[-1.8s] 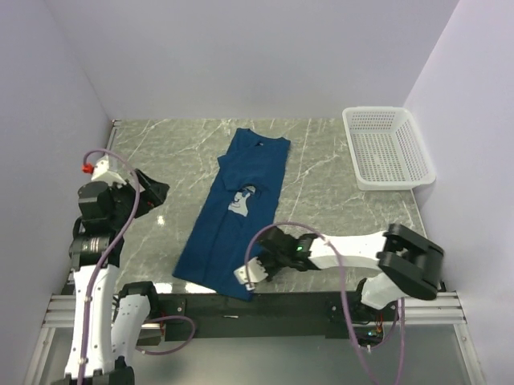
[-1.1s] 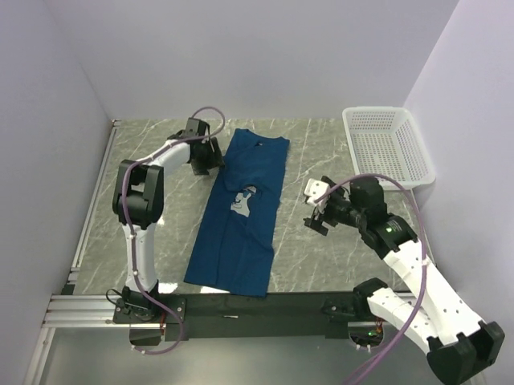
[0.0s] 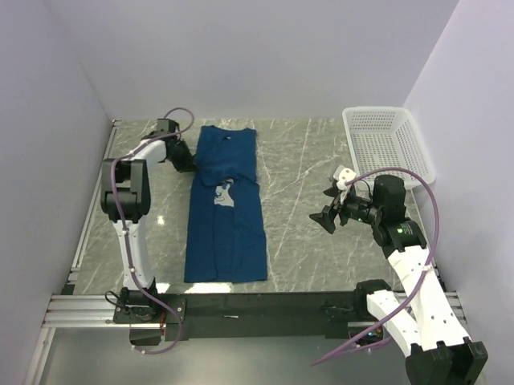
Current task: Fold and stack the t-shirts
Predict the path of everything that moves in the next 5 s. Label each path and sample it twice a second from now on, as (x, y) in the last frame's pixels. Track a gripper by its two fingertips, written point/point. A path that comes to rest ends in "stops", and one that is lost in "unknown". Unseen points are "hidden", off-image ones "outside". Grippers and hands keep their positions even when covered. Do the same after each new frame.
robot's left gripper: (199, 169)/(199, 169) (180, 167)/(190, 159) (185, 165)/(190, 160) (188, 161)/(188, 161) (195, 157)/(196, 156) (190, 155)/(192, 154) (192, 154)/(192, 154) (211, 153)/(220, 150) (144, 170)/(165, 157) (172, 258)/(184, 238) (180, 275)/(196, 258)
robot's right gripper: (310, 214)/(323, 193) (309, 214)/(322, 193) (310, 215)/(323, 193) (311, 215)/(324, 194) (311, 215)/(324, 194) (311, 216)/(325, 194) (311, 216)/(325, 194) (309, 223)/(319, 199) (267, 268)/(259, 245) (260, 281)/(252, 266) (255, 272)/(255, 270)

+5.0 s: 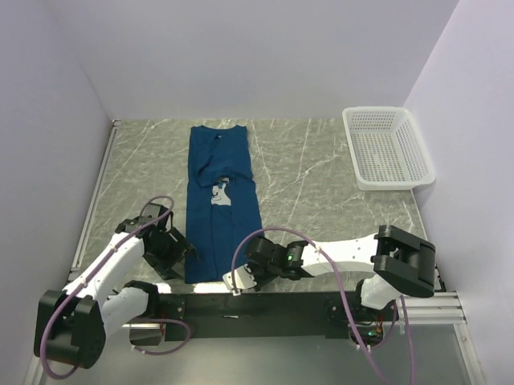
dark blue t-shirt: (223, 205) (223, 205) (223, 205) (223, 198) (223, 183) (222, 177) stops
robot's left gripper: (180, 275)/(196, 258) (185, 279)/(197, 267) (191, 277)/(192, 276) (204, 257)/(204, 257) (197, 204)/(197, 204) (191, 181)/(191, 181) (191, 176)/(191, 176) (191, 169)/(191, 169) (170, 164)/(181, 148) (182, 233)/(195, 216) (185, 219)/(193, 208)
robot's right gripper: (255, 272)/(255, 270) (256, 269)/(256, 269) (258, 269)/(258, 269) (257, 255)/(257, 255) (249, 197)/(249, 197) (243, 181)/(243, 181) (242, 173)/(242, 173) (244, 166)/(244, 166) (245, 174)/(254, 158) (252, 227)/(248, 209) (252, 215)/(251, 199)

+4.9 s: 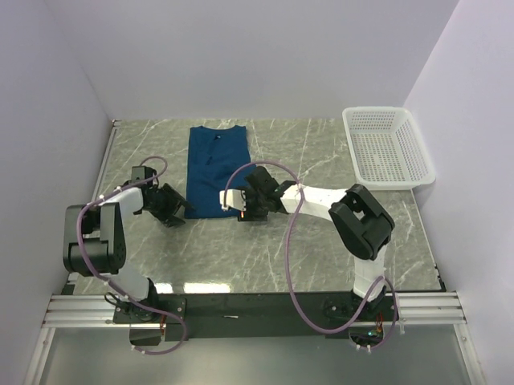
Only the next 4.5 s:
dark blue t-shirt: (222, 173) (219, 178) (229, 206) (227, 188) (226, 179) (226, 177) (226, 174) (226, 173) (204, 171) (162, 167)
robot's left gripper: (184, 221)/(193, 208) (193, 217)/(193, 217) (198, 249)/(198, 249) (193, 171)/(193, 171) (196, 162)/(196, 162) (192, 160)/(196, 150) (179, 145)/(186, 136) (189, 189)/(200, 181) (193, 183)/(193, 183) (115, 182)/(121, 177)
robot's right gripper: (252, 216)/(251, 199) (252, 212)/(252, 212) (265, 244)/(265, 244) (249, 168)/(249, 168) (249, 156)/(249, 156) (245, 152)/(255, 141) (248, 178)/(254, 166) (273, 217)/(277, 204) (286, 206)/(290, 193) (286, 206)/(290, 192)

